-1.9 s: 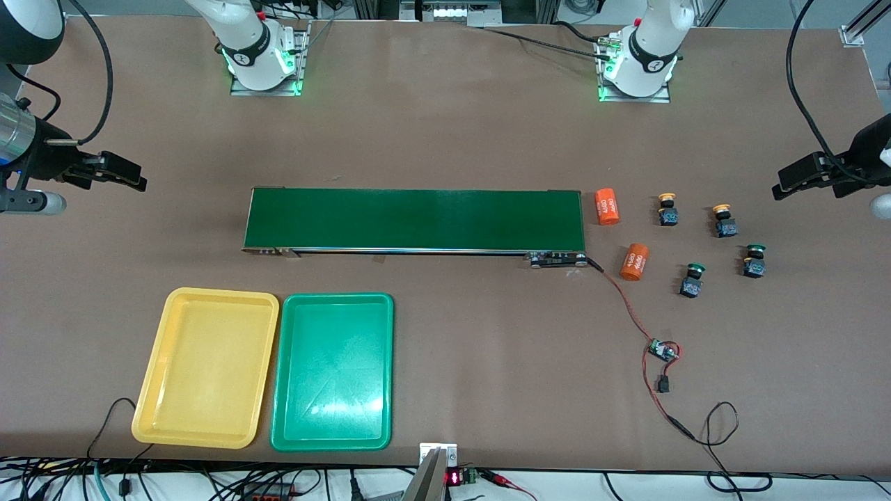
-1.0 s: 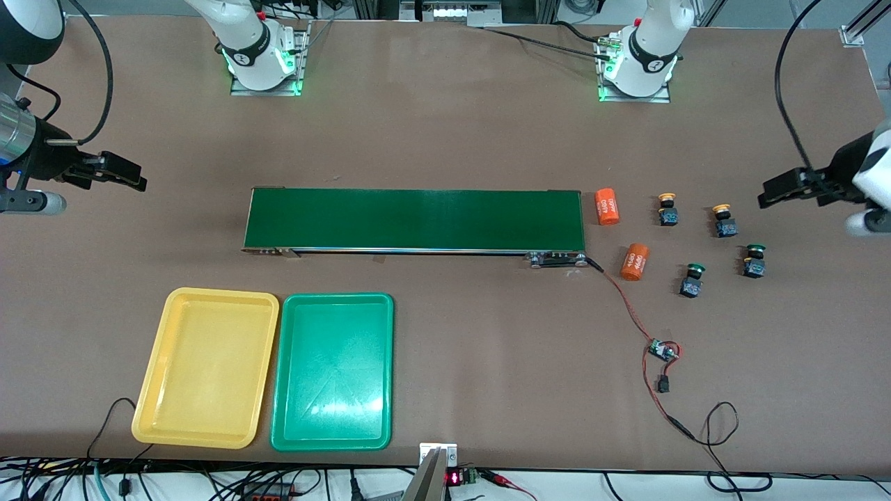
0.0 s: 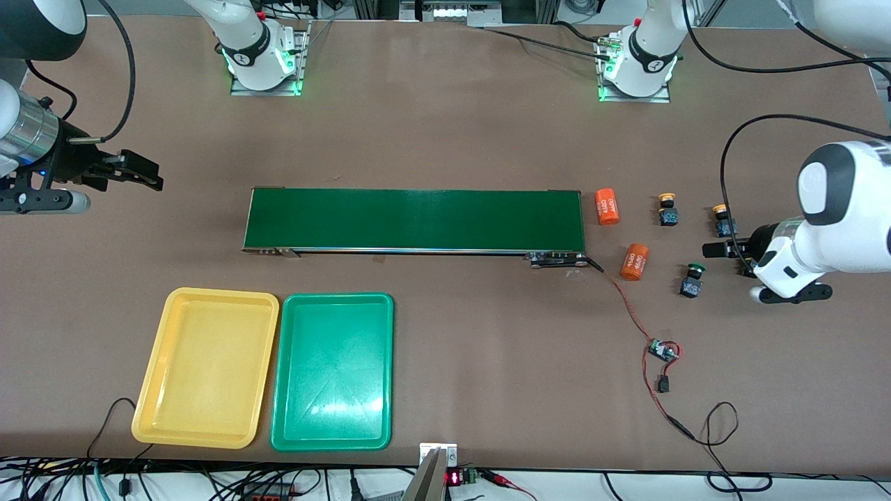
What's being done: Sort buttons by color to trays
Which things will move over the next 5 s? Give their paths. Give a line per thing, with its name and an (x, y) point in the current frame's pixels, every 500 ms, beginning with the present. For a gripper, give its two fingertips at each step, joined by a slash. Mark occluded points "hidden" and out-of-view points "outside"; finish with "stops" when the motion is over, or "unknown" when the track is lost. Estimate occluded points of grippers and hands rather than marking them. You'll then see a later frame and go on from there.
green push button: (692, 280) (692, 280) (692, 280) (691, 279) (684, 272) hidden hidden hidden (535, 218) (526, 218) (517, 218)
robot's left gripper: (705, 251)/(746, 248) (692, 275)/(731, 279) (675, 282)/(711, 294) (672, 280)/(702, 292) (675, 279)/(689, 286) (628, 251)/(644, 258) (542, 226)/(558, 231) (531, 221)/(547, 225) (530, 219)/(565, 228) (621, 237)/(661, 237) (656, 238)/(694, 241)
robot's right gripper: (108, 186)/(159, 186) (107, 187)/(158, 186) (106, 188)/(157, 188) (106, 190)/(157, 190) (112, 196)/(162, 195) (116, 197)/(166, 197) (121, 197)/(171, 196) (123, 197)/(173, 196) (129, 194)/(178, 192) (176, 177)/(225, 177) (238, 168)/(283, 172)

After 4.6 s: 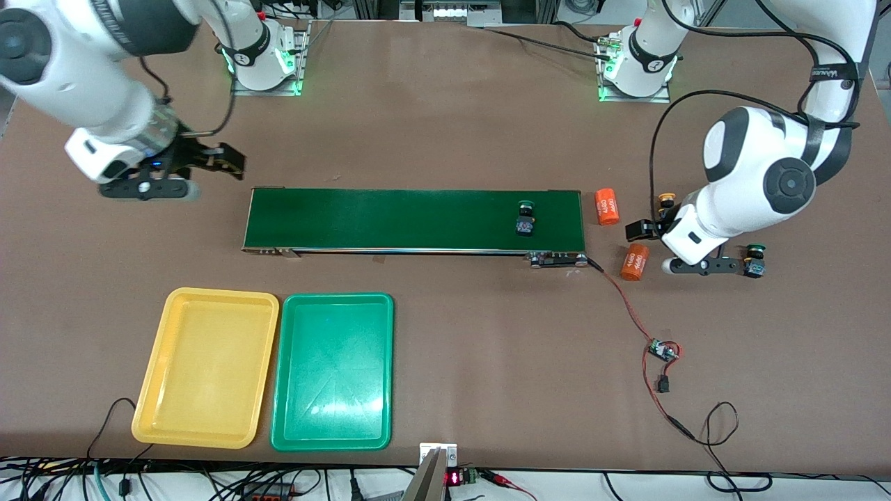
green push button: (525, 218) (516, 218) (507, 218) (499, 218) (490, 218) (481, 218) (472, 218) (463, 218) (455, 218) (446, 218) (437, 218)
green push button: (755, 260) (755, 260) (755, 260) (755, 260) (755, 260) (754, 260) (751, 260) (720, 246) (622, 223) (563, 217) (540, 218)
robot's left gripper: (628, 238)/(668, 237) (666, 239)/(703, 241) (732, 245)/(771, 245) (749, 252)/(785, 262) (741, 258)/(774, 269) (741, 262)/(763, 270) (742, 263)/(757, 268) (707, 248)/(724, 255) (605, 229)/(622, 234) (549, 219)/(565, 221) (536, 222)/(551, 224)
robot's right gripper: (189, 176)/(237, 176) (246, 166)/(291, 171) (270, 160)/(315, 165) (270, 160)/(315, 165) (270, 160)/(314, 165) (270, 160)/(314, 166) (270, 160)/(314, 166) (270, 160)/(314, 166) (280, 168)/(324, 172) stops

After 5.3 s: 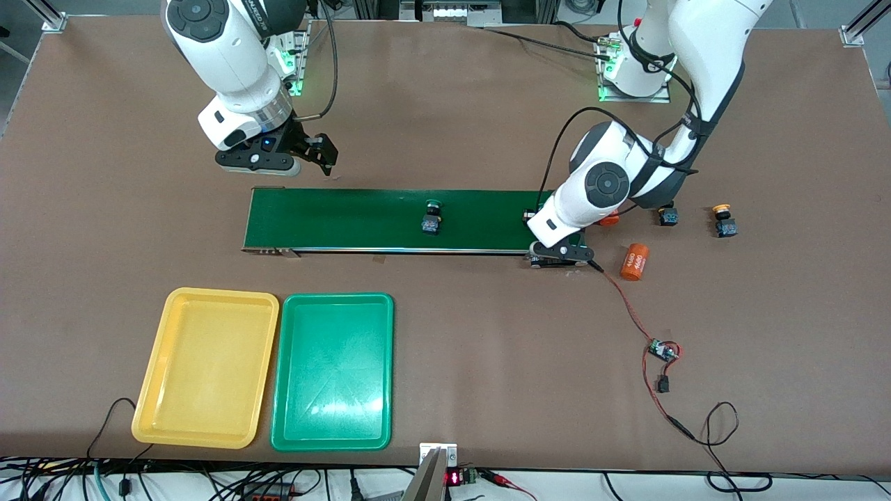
green push button: (432, 218) (424, 218) (415, 218) (407, 218) (400, 218) (393, 217) (385, 218) (374, 224) (344, 251) (329, 306) (326, 327)
green push button: (537, 220) (536, 221) (528, 221) (519, 221) (511, 221) (503, 221) (495, 221) (487, 221) (479, 221) (470, 221) (462, 221)
orange cylinder: (635, 262) (635, 262) (635, 262) (635, 262) (635, 262) (635, 262) (630, 256) (613, 243) (570, 222) (557, 217) (548, 216)
robot's left gripper: (531, 226)/(548, 228) (531, 231)/(569, 235) (609, 253)/(646, 258) (619, 251)/(653, 261) (620, 255)/(653, 267) (624, 257)/(647, 265) (620, 254)/(637, 263) (598, 227)/(610, 243) (573, 213)/(575, 232) (567, 211)/(567, 230) (552, 206)/(552, 226)
robot's right gripper: (282, 169)/(326, 172) (282, 169)/(326, 172) (294, 174)/(337, 179) (333, 193)/(372, 199) (356, 209)/(394, 214) (363, 215)/(400, 219) (367, 224)/(401, 227) (364, 236)/(381, 237) (333, 267)/(351, 267) (309, 325)/(327, 324) (312, 344)/(329, 343)

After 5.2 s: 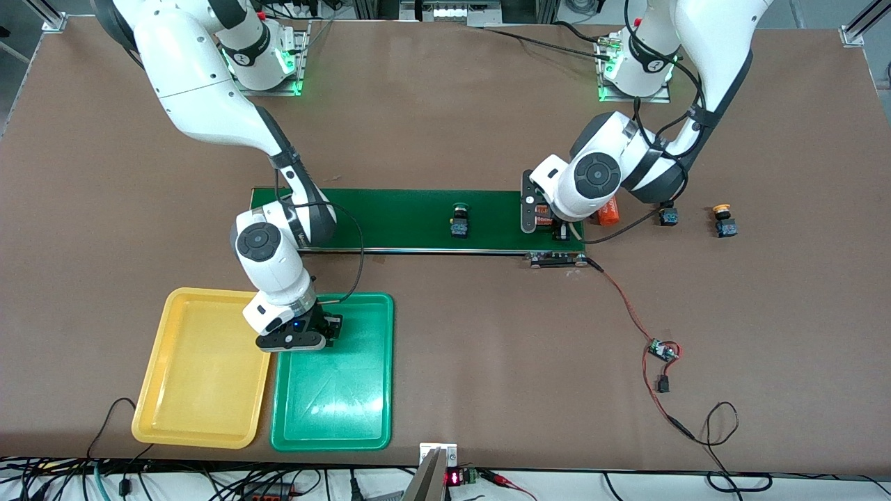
green push button: (459, 221) (451, 221) (443, 221) (434, 221) (425, 221) (416, 221) (413, 222) (408, 224) (398, 229) (380, 264) (362, 299)
orange cylinder: (544, 216) (538, 216) (531, 216) (522, 216) (513, 216) (504, 216) (495, 216) (487, 216) (479, 216) (470, 216) (461, 216)
yellow push button: (668, 209) (668, 209) hidden hidden hidden (668, 209) (668, 209) (670, 210) (675, 218) (623, 217) (571, 216)
robot's left gripper: (552, 203)/(553, 229) (563, 195)/(564, 233) (627, 216)/(639, 255) (679, 228)/(703, 260) (669, 223)/(703, 236) (658, 220)/(690, 226) (653, 211)/(683, 215) (659, 212)/(674, 214) (664, 220)/(680, 223) (596, 227)/(613, 233) (541, 221)/(556, 228)
robot's right gripper: (312, 345)/(329, 344) (304, 345)/(337, 343) (308, 323)/(347, 323) (327, 274)/(368, 277) (368, 236)/(408, 240) (378, 227)/(416, 231) (381, 226)/(418, 229) (390, 233)/(414, 235) (381, 238)/(397, 240) (342, 268)/(361, 269) (340, 320)/(358, 320)

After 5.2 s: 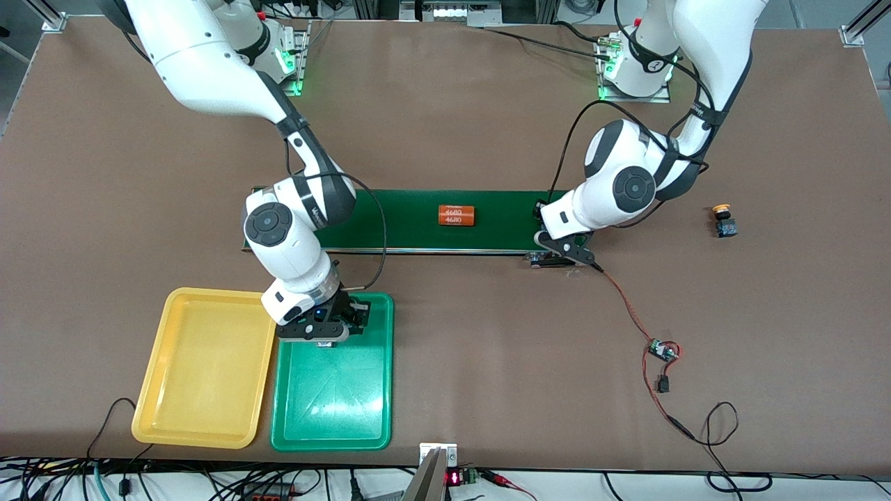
orange cylinder: (457, 216) (448, 216) (439, 216) (431, 215) (422, 215) (414, 214) (406, 214) (396, 214) (388, 214) (381, 214) (373, 214)
yellow push button: (546, 216) (541, 220) (534, 221) (525, 221) (517, 220) (508, 220) (499, 220) (491, 220) (483, 220) (475, 220) (468, 220)
yellow push button: (724, 220) (724, 220) hidden hidden hidden (724, 220) (724, 221) (716, 228) (656, 232) (597, 224) (560, 220)
robot's left gripper: (538, 221)/(553, 228) (537, 212)/(571, 228) (655, 236)/(694, 241) (711, 234)/(749, 233) (716, 227)/(750, 225) (708, 217)/(741, 216) (709, 216)/(725, 217) (708, 223)/(720, 225) (647, 225)/(659, 228) (585, 216)/(598, 219) (548, 211)/(561, 213)
robot's right gripper: (342, 331)/(359, 331) (341, 341)/(358, 341) (343, 341)/(360, 341) (340, 342)/(366, 342) (333, 341)/(369, 341) (317, 316)/(357, 317) (320, 258)/(361, 261) (313, 225)/(354, 230) (303, 213)/(345, 219) (299, 216)/(341, 222) (273, 233)/(317, 234)

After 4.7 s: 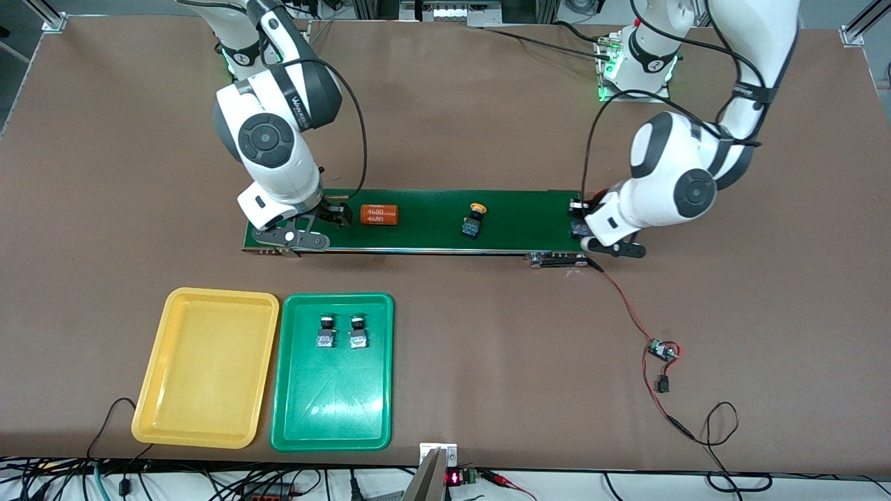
orange cylinder: (379, 214) (371, 214) (362, 214) (354, 214) hidden hidden hidden hidden (310, 213) (302, 213) (294, 213)
yellow push button: (473, 220) (465, 220) (457, 220) (448, 220) (440, 220) (431, 220) (424, 220) (416, 220) (408, 220) (403, 222) (397, 228)
yellow push button: (579, 221) (552, 220) (541, 219) (534, 220) (525, 219) (517, 219) (508, 218) (500, 218) (491, 218) (482, 218) (475, 218)
orange cylinder: (607, 206) hidden hidden hidden hidden (607, 206) (609, 206) (612, 207) (615, 208) (592, 210) (565, 209)
robot's left gripper: (568, 212)/(580, 214) (543, 213)/(555, 215) (533, 211)/(554, 215) (549, 201)/(585, 207) (610, 212)/(647, 214) (603, 214)/(638, 215) (598, 215)/(631, 217) (596, 209)/(628, 210) (601, 208)/(619, 209) (579, 205)/(597, 213) (551, 199)/(564, 215)
robot's right gripper: (294, 219)/(337, 225) (259, 240)/(304, 238) (275, 237)/(316, 237) (296, 223)/(336, 228) (302, 226)/(341, 230) (326, 226)/(365, 229) (351, 219)/(388, 230) (374, 219)/(408, 232) (382, 220)/(416, 233) (389, 226)/(407, 232) (377, 240)/(393, 245)

